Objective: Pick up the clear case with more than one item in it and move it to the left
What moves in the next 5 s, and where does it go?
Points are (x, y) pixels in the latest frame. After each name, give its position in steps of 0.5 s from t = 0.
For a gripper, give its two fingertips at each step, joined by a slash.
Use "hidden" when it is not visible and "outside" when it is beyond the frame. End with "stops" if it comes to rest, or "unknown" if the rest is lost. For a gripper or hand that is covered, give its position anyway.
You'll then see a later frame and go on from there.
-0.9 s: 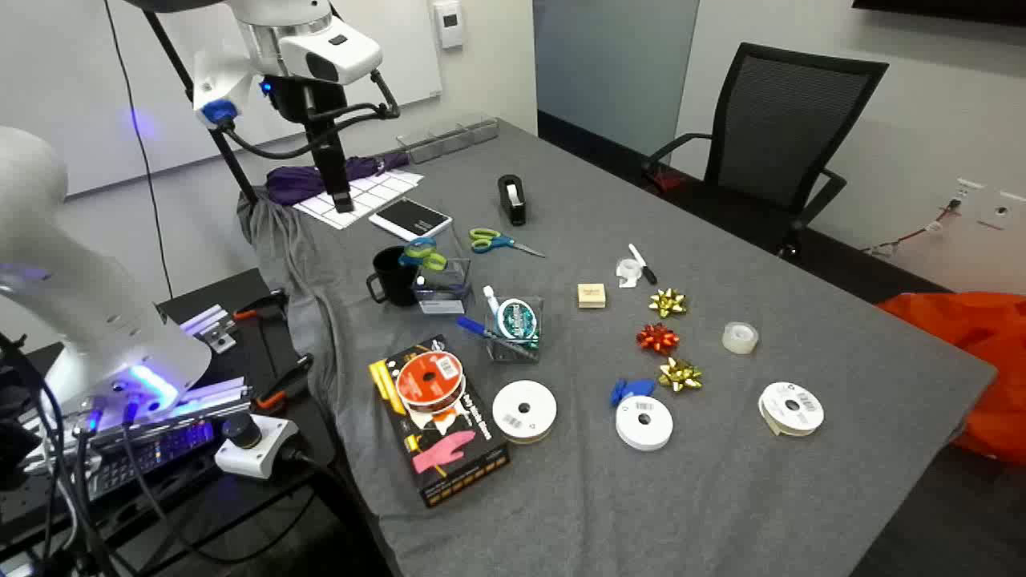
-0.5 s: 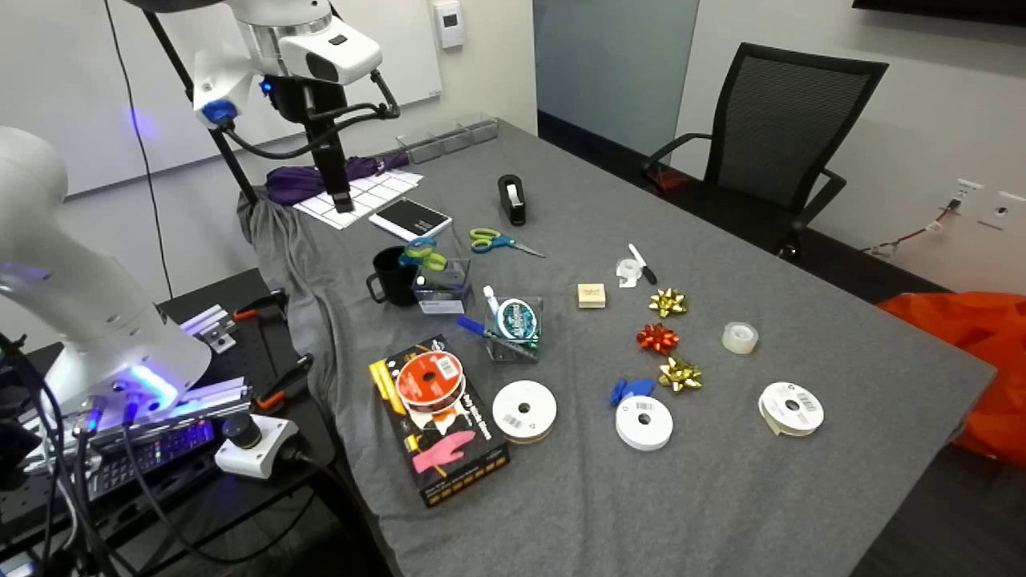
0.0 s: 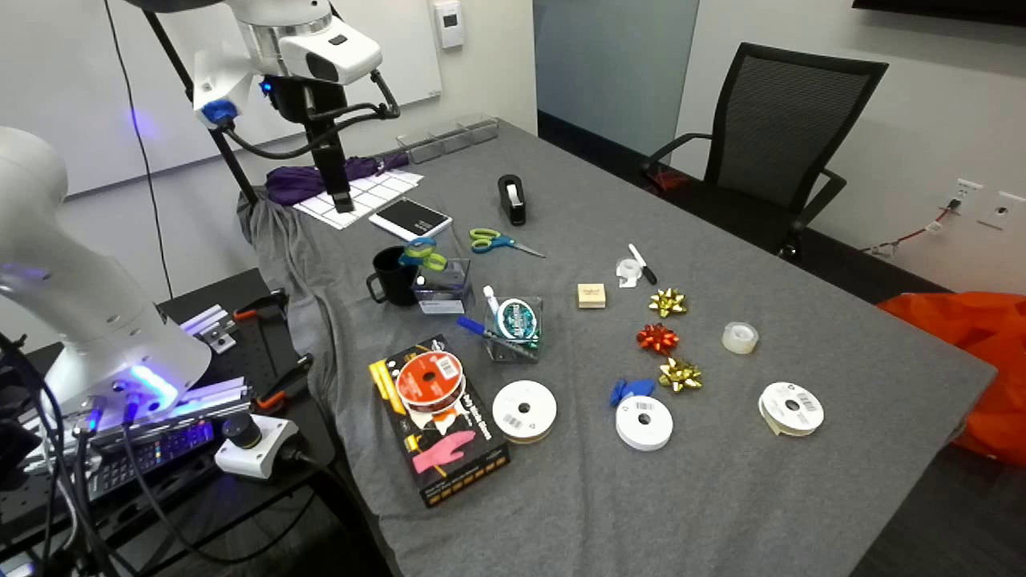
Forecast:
black robot gripper: (345, 212)/(348, 199) (345, 212)/(348, 199) (358, 215)/(361, 202) (372, 219)/(374, 205) (414, 249)/(415, 231) (463, 286)/(463, 264) (506, 318)/(506, 293) (511, 327)/(510, 301) (516, 335)/(515, 308) (519, 342)/(518, 317) (518, 346)/(517, 328)

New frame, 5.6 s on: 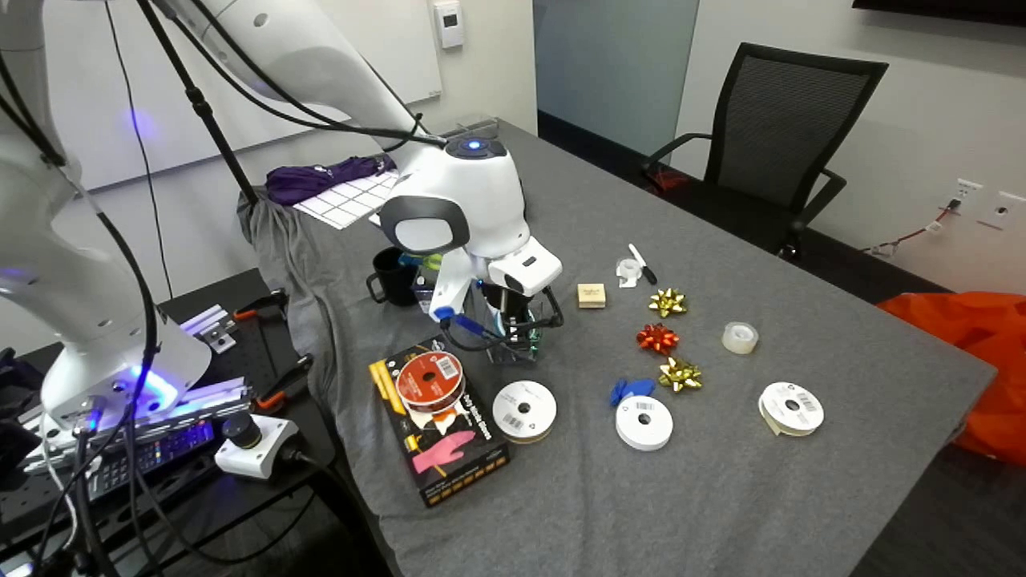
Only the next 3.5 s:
clear case with pens and tape: (513, 330) (514, 318) (517, 293) (521, 262) (524, 247) (525, 261) stops
black robot gripper: (516, 351)/(516, 340) (517, 339)/(517, 329) (520, 313)/(520, 304) (523, 280)/(523, 272) (524, 264)/(527, 258) (524, 276)/(527, 270) (521, 281)/(532, 271) (518, 282)/(535, 268)

